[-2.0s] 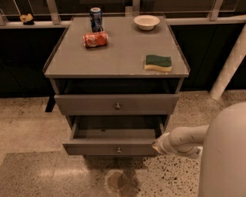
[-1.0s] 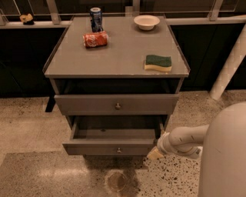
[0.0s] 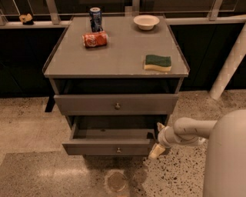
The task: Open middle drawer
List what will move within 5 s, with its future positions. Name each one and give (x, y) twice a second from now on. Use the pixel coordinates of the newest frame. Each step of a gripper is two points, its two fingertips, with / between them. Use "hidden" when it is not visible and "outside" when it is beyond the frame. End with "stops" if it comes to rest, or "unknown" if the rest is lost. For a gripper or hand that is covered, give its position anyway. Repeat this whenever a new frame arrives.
robot gripper: (158, 123)/(149, 158) (156, 121)/(149, 155) (154, 122)/(148, 153) (152, 126)/(148, 150) (155, 121)/(149, 154) (153, 124)/(148, 151) (151, 129)/(148, 147) (150, 131)/(148, 143) (149, 132)/(148, 141) (149, 133)/(148, 142) (151, 129)/(148, 146)

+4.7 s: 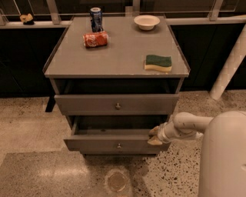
gray drawer with metal knob: (118, 130) (118, 130) (118, 130) (118, 130) (118, 130) (117, 132) (117, 133) (117, 134) (117, 136) (117, 137) (117, 138)
robot gripper: (149, 133)/(148, 142) (152, 127)/(148, 148) (155, 121)/(149, 155) (155, 124)/(149, 158) (155, 126)/(148, 155) (153, 132)/(148, 149) (152, 135)/(149, 149) (153, 139)/(149, 152) (153, 141)/(150, 154) (154, 143)/(150, 156) (154, 144)/(151, 157)

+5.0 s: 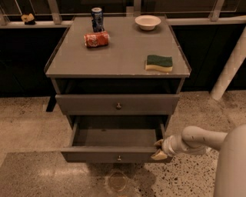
gray drawer with metal knob: (117, 138) (117, 139) (117, 140) (116, 141) (116, 142) (116, 143) (116, 144) (116, 145) (116, 146) stops
robot gripper: (154, 144)/(151, 157) (154, 145)/(151, 158) (153, 146)/(151, 159) (154, 148)/(151, 161) (154, 150)/(151, 163) (154, 152)/(152, 166) (155, 154)/(152, 167) (155, 155)/(152, 169) (155, 157)/(153, 170) (155, 159)/(153, 172) (155, 160)/(153, 173)

